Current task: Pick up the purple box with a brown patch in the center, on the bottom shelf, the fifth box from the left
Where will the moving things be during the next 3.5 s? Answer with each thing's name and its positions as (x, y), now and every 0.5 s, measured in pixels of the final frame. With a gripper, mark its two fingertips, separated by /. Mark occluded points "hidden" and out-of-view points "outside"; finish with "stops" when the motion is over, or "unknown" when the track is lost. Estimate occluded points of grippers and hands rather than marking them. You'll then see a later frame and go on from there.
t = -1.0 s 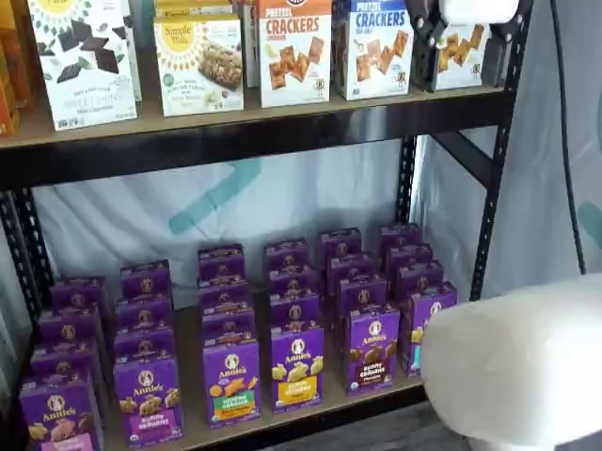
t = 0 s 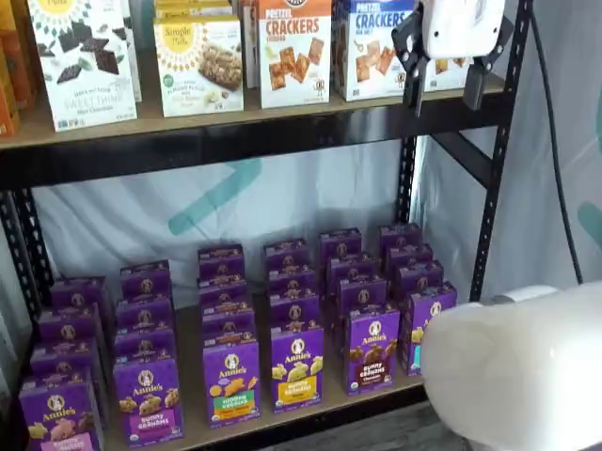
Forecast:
white gripper with black fingers: (413, 115)/(473, 109) (403, 160)/(458, 152) (388, 219)/(441, 210) (383, 265)/(432, 255) (377, 295)/(423, 285) (372, 317)/(416, 306) (369, 326)/(412, 315) (367, 330)/(408, 319)

